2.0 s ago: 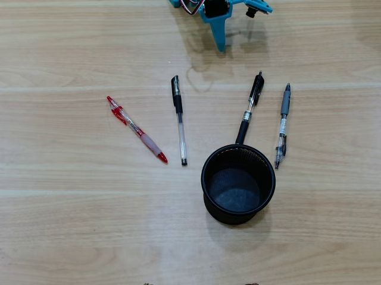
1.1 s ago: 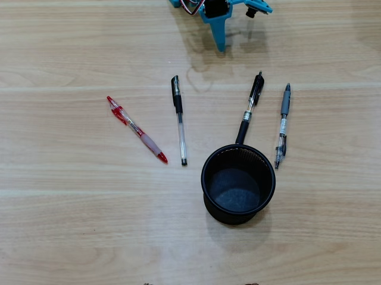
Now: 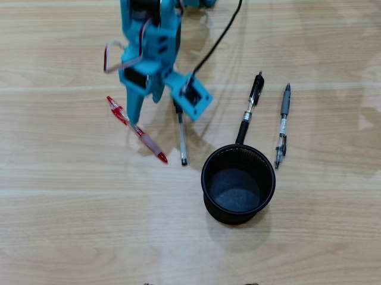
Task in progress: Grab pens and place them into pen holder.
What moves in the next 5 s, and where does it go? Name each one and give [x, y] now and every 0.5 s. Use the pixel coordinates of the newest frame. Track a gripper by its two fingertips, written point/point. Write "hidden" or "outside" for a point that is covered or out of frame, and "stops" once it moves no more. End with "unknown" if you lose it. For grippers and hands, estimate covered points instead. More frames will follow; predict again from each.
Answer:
red pen: [137, 129] [140, 124] [142, 119] [145, 114] [208, 161] [239, 191] [231, 193] stops
clear pen with black cap: [180, 121] [180, 121] [180, 121] [180, 121] [180, 121] [180, 121] [180, 121] [180, 121] [180, 121] [178, 121] [170, 108]
gripper: [160, 118]/[140, 110] [145, 139]/[128, 129] [133, 133]/[130, 131] [157, 126]/[155, 126] [260, 196]/[258, 197] [247, 198]/[243, 198] [204, 141]/[194, 147] [187, 96]/[185, 95] [196, 109]/[186, 101] [184, 123]/[176, 112] [175, 121]/[174, 119]

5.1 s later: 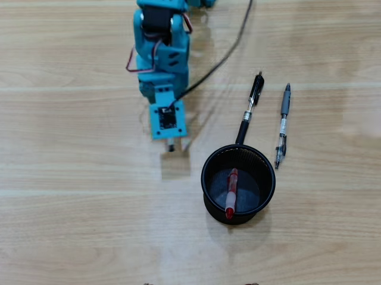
clear pen with black cap: [168, 105] [202, 117] [259, 193] [238, 197] [238, 197] [238, 197] [238, 197] [237, 199] stops
black click pen: [249, 111] [249, 111] hidden hidden [249, 111] hidden hidden [271, 82] [259, 120] [244, 168] [241, 193]
gripper: [167, 119]/[166, 117] [224, 129]/[221, 130] [268, 201]/[266, 201] [257, 191]/[251, 192] [223, 55]/[214, 47] [265, 108]/[256, 94] [261, 123]/[255, 112] [267, 111]/[265, 108] [293, 136]/[291, 137] [249, 184]/[248, 185] [243, 176]/[239, 179]

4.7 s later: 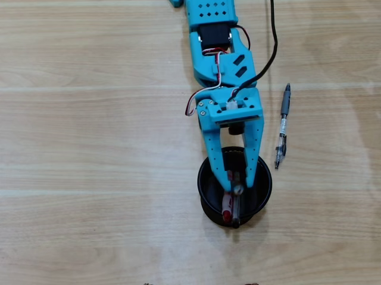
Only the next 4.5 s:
black click pen: [238, 187] [243, 198] stops
grey-grip click pen: [283, 126] [283, 126] [283, 126] [286, 130] [288, 135] [290, 140] [273, 169] [255, 180] stops
gripper: [243, 188]/[240, 190] [270, 134]/[260, 136] [288, 100]/[279, 86] [294, 131]/[286, 118] [293, 137]/[291, 134] [292, 148]/[288, 150] [257, 196]/[254, 196] [260, 193]/[255, 194] [191, 72]/[183, 71] [192, 54]/[186, 53]

